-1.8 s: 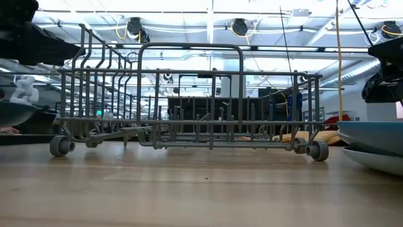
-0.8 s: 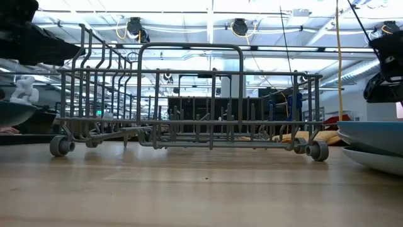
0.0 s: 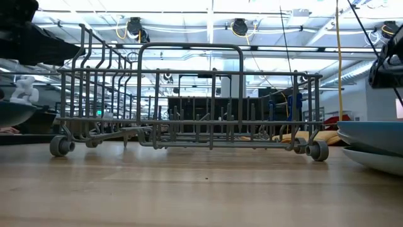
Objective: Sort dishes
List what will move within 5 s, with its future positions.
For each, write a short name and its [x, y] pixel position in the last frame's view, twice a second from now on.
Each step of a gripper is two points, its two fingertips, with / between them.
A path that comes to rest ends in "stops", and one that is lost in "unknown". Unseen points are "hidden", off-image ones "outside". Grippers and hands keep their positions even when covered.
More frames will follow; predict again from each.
blue plate: [384, 135] [384, 135] [384, 135] [384, 135] [384, 135] [384, 135] [384, 135] [384, 135] [384, 131] [378, 115] [375, 113]
robot's left gripper: [84, 52]/[84, 52] [85, 52]/[85, 52] outside outside outside outside outside outside outside stops
robot's right gripper: outside outside outside outside [382, 17]/[376, 23] outside outside/[397, 139] outside/[392, 154] outside/[401, 160] outside outside

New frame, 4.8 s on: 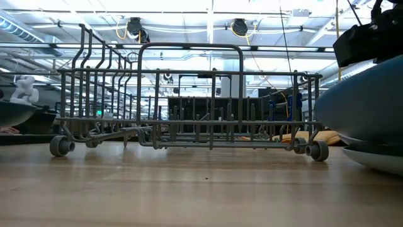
blue plate: [375, 106] [374, 113] [372, 81] [356, 64] [331, 38] [301, 3] [263, 1] [225, 0] [198, 3] [196, 1] [206, 12]
robot's right gripper: outside [393, 135]/[393, 134] [371, 67]/[371, 67] [346, 30]/[346, 30] outside outside outside outside outside outside outside

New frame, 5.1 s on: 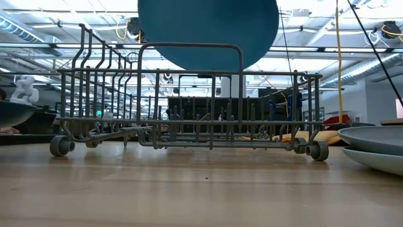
blue plate: [208, 14] [198, 15] [198, 23] [211, 30] [224, 32] [229, 20] [231, 19] [231, 19] [228, 21] [215, 24] [205, 19]
robot's right gripper: outside outside outside [247, 1]/[247, 1] outside outside outside outside outside outside outside

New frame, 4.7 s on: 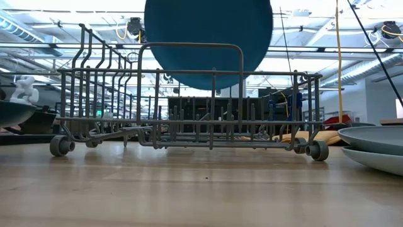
blue plate: [208, 24] [202, 16] [212, 8] [219, 3] hidden hidden hidden hidden hidden hidden hidden

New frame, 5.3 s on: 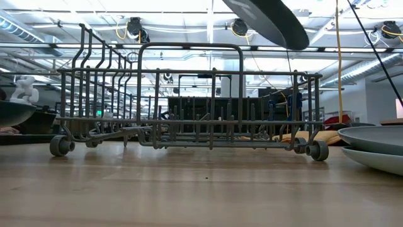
blue plate: [259, 6] [241, 2] [217, 1] [218, 8] [291, 33] [367, 101] [387, 136] [387, 137] [387, 135] [385, 131] [385, 125]
gray plate: [383, 141] [383, 141] [383, 141] [383, 141] [383, 141] [385, 142] [386, 144] [386, 144] [386, 144] [385, 144] [384, 132]
robot's left gripper: outside outside outside outside outside outside [178, 4]/[186, 9] outside outside stops
robot's right gripper: outside outside outside outside outside [210, 24]/[210, 24] [291, 3]/[291, 3] outside outside outside outside

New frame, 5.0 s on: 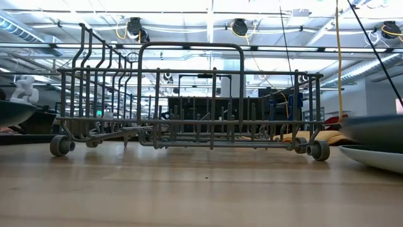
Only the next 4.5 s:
blue plate: [385, 125] [376, 102] [372, 103] [380, 140] [383, 142] [383, 142] [383, 142] [383, 142] [384, 135] [386, 125]
gray plate: [384, 132] [376, 110] [370, 110] [378, 143] [381, 146] [381, 146] [381, 146] [381, 146] [383, 146] [385, 147]
gray wire dish rack: [191, 107] [189, 107] [179, 108] stops

